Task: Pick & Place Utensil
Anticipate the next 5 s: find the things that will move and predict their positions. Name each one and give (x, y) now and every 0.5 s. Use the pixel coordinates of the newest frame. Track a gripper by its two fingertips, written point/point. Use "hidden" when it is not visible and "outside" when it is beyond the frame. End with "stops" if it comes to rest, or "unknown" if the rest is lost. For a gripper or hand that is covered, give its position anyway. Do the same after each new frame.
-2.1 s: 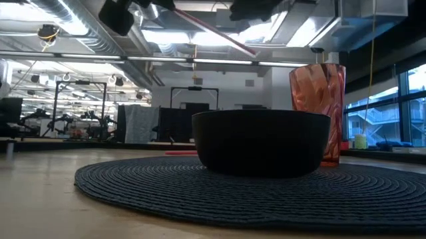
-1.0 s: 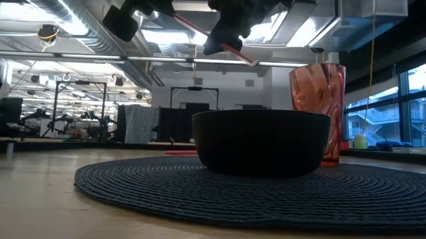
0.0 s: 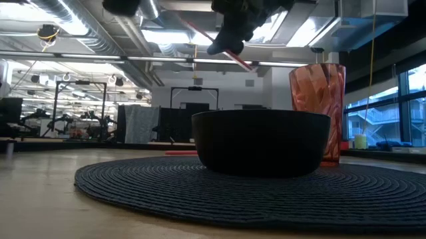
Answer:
red straw: (209, 38) (240, 14) (283, 9) (299, 7) (315, 14) (318, 48) (316, 50) (313, 53) (310, 61) (303, 94) (303, 94)
robot's left gripper: outside outside outside outside outside (126, 6)/(126, 6) (127, 9)/(127, 9) (128, 12)/(128, 12) (128, 13)/(128, 12) (128, 13)/(128, 13) (131, 25)/(131, 25)
robot's right gripper: (210, 44)/(210, 44) (231, 0)/(231, 0) outside outside outside outside (300, 14)/(300, 14) (294, 29)/(294, 29) (294, 29)/(293, 32) (294, 26)/(291, 31) outside

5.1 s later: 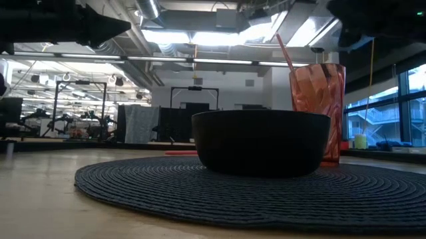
robot's left gripper: (131, 25)/(131, 25) (131, 27)/(131, 27) (132, 29)/(132, 29) (136, 51)/(136, 51) (179, 102)/(179, 102) (186, 141)/(186, 141) (191, 139)/(189, 141) (195, 137)/(194, 138) (193, 153)/(191, 155) (193, 150)/(191, 151) (194, 149)/(192, 150)
robot's right gripper: outside (344, 15)/(344, 15) (341, 24)/(341, 24) (340, 27)/(339, 27) (339, 28)/(339, 28) stops

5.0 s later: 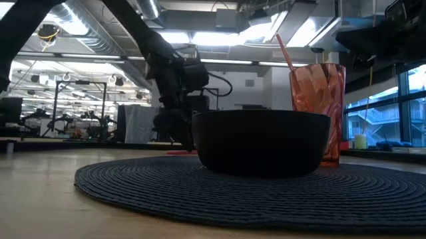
red-handled utensil: (202, 153) (202, 153) (191, 153) (163, 154) (167, 154) (169, 153) (171, 153) (175, 144) (188, 98) (223, 99) (238, 115)
black bowl: (261, 143) (261, 143) (261, 143) (261, 143) (261, 143) (261, 143) (261, 143) (261, 143) (261, 143) (261, 143) (273, 142)
robot's left gripper: (194, 149)/(192, 150) (183, 161)/(182, 161) (171, 157)/(169, 157) (147, 153)/(147, 153) (163, 140)/(161, 141) (184, 143)/(179, 144) (176, 162)/(172, 163) (179, 150)/(178, 151) (188, 103)/(187, 104) (229, 86)/(227, 87) (240, 129)/(238, 131)

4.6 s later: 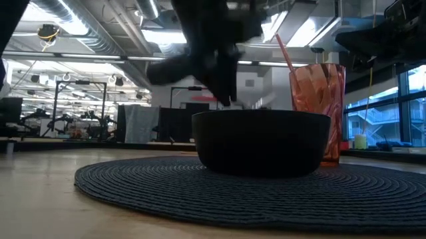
red-handled utensil: (232, 101) (240, 118) (257, 129) (274, 135) stops
black bowl: (261, 143) (276, 142) (285, 143) stops
robot's left gripper: (233, 101)/(231, 103) (241, 128)/(238, 130) (248, 115)/(245, 118) (252, 111)/(243, 117) (232, 43)/(225, 48) (217, 61)/(217, 61) (213, 129)/(213, 129) (225, 128)/(225, 128) (217, 133)/(217, 133) (218, 135)/(215, 135) (202, 151)/(199, 150)

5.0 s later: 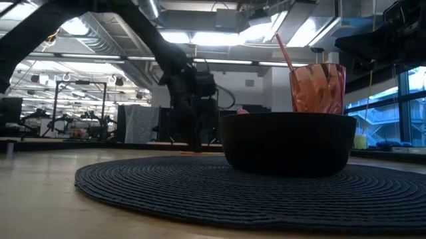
copper spoon: (213, 153) (200, 153) (190, 154) (190, 154) (190, 154) (189, 153) (187, 145) (192, 116) (208, 80) (226, 81) (239, 106)
robot's left gripper: (202, 151)/(199, 150) (182, 159)/(180, 157) (177, 153)/(175, 150) (202, 147)/(200, 149) (199, 160)/(198, 162) (196, 163)/(196, 163) (199, 145)/(199, 145) (200, 126)/(200, 126) (212, 79)/(212, 79) (256, 76)/(256, 76) (259, 120)/(259, 120)

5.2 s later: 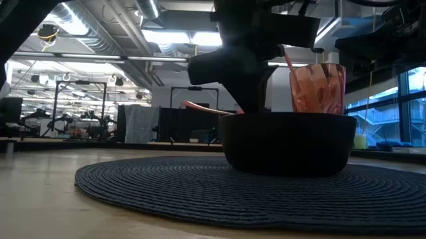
copper spoon: (244, 116) (253, 134) stops
robot's left gripper: (259, 119)/(258, 120) (261, 115)/(257, 119) outside (161, 10)/(160, 10) (111, 19)/(111, 19) (110, 25)/(110, 25) (113, 45)/(113, 45) (115, 49)/(115, 49) (114, 54)/(114, 54) stops
robot's right gripper: (340, 38)/(339, 38) (340, 38)/(339, 38) (341, 38)/(340, 38) (348, 28)/(348, 29) (351, 21)/(350, 21) (350, 21)/(350, 21) (348, 26)/(348, 26) (342, 39)/(342, 39) (342, 35)/(342, 35) stops

